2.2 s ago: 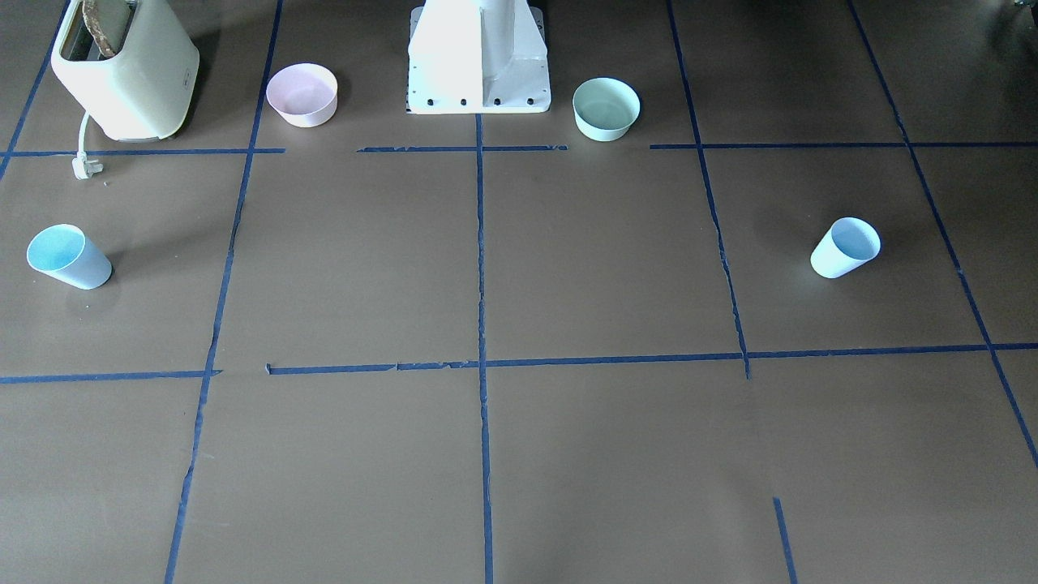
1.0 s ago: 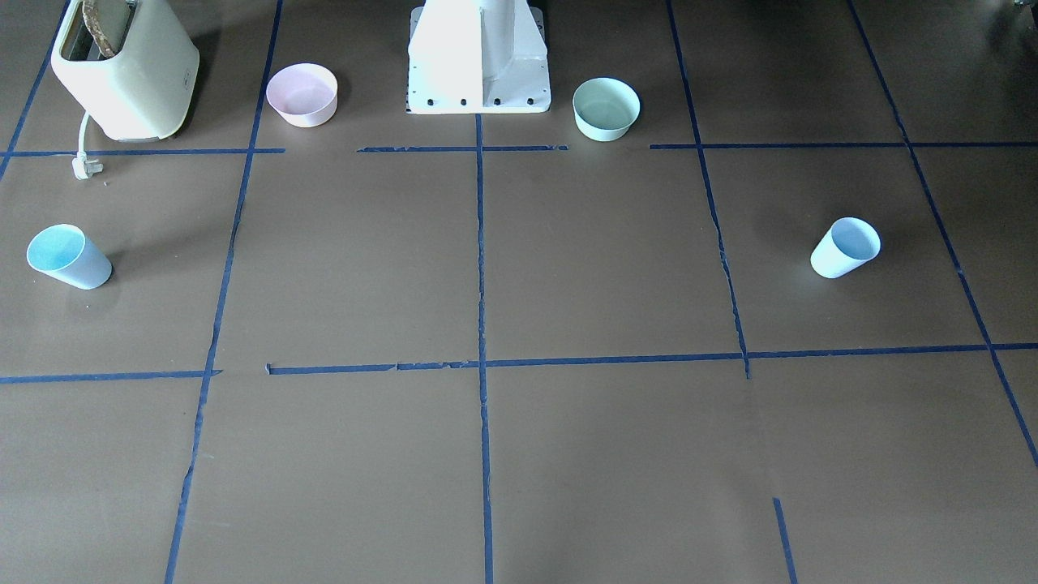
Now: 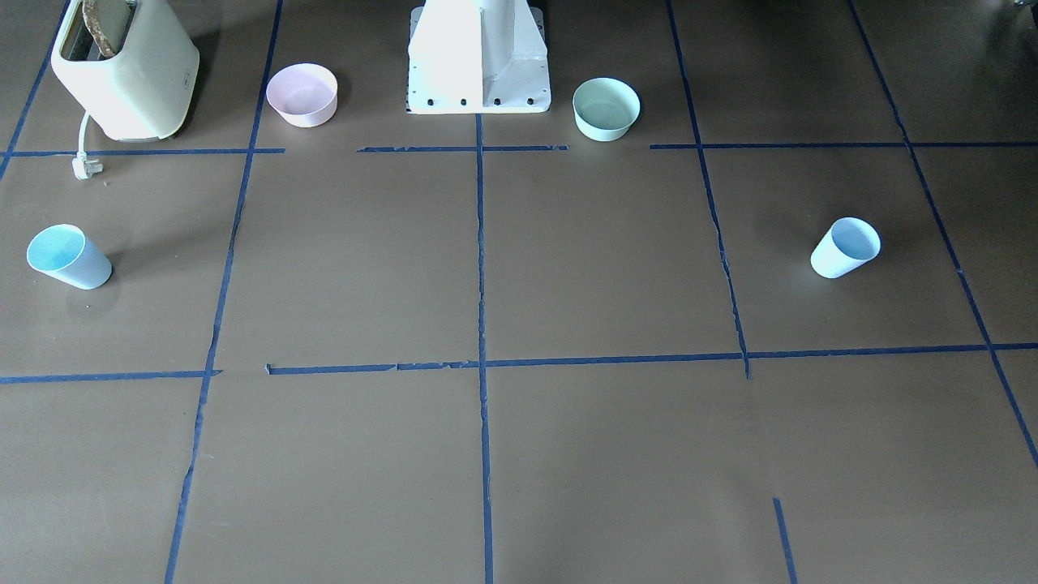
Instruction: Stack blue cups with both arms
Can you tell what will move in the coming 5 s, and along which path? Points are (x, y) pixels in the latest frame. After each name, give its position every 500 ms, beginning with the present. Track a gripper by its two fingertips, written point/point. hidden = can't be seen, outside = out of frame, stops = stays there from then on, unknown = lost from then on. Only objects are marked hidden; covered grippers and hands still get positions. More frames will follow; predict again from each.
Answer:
light blue cup: (845, 247) (845, 247) (845, 247) (845, 247) (842, 244) (840, 241) (805, 230) (735, 210) (645, 219) (551, 235) (488, 246)
robot's left gripper: outside (1036, 203)/(977, 200) (943, 228)/(892, 228) (900, 239)/(852, 240) (889, 236)/(842, 238) (872, 238)/(842, 239) (843, 234)/(841, 235) (767, 210)/(765, 210) (592, 201)/(590, 201) (519, 237)/(517, 237) (501, 247)/(498, 248)

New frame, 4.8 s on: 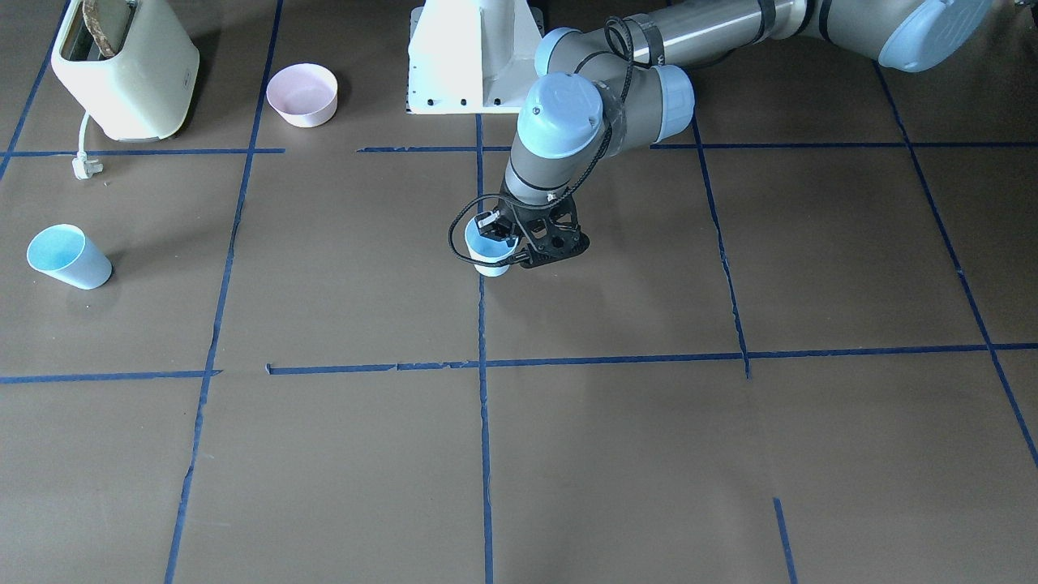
light blue cup: (70, 256) (70, 256) (70, 256) (70, 256) (70, 256) (70, 256) (70, 256) (72, 255) (78, 253) (101, 251) (172, 241)
robot's left gripper: (503, 245)/(501, 245) (500, 246)/(496, 247) (525, 226)/(474, 234) (578, 188)/(520, 197) (667, 151)/(606, 155) (714, 143)/(652, 146) (719, 143)/(657, 147) (721, 144)/(659, 149) (725, 143)/(664, 148) (779, 149)/(717, 153) (878, 176)/(811, 177)
robot's right gripper: outside outside outside outside outside (57, 257)/(4, 260) (69, 256)/(17, 256) (74, 259)/(36, 258) (63, 260)/(61, 260) (104, 256)/(102, 257) (205, 235)/(203, 235)

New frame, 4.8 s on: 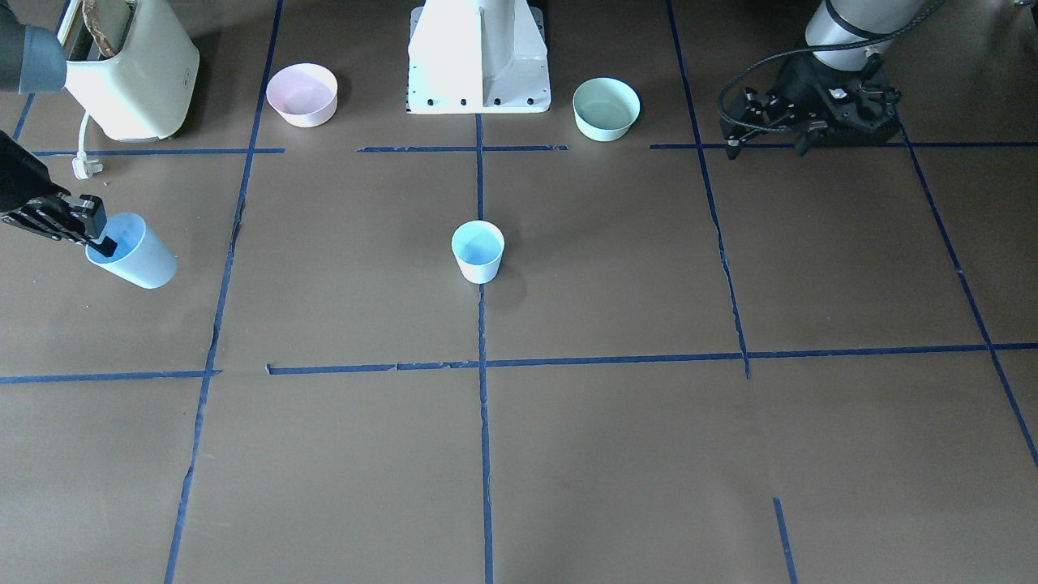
light blue cup: (131, 250) (250, 224) (368, 198) (436, 191) (458, 204) (478, 216) (477, 235) (477, 247) stops
robot's left gripper: (841, 164)/(776, 166) (963, 204)/(892, 203) outside/(989, 231) outside outside outside outside outside outside outside outside
robot's right gripper: (161, 245)/(159, 245) (311, 213)/(309, 213) (402, 188)/(401, 188) (446, 199)/(444, 199) (461, 213)/(459, 213) (458, 217)/(456, 217) (476, 216)/(437, 216) (447, 210)/(383, 210) (312, 216)/(240, 221) (129, 238)/(48, 248) outside

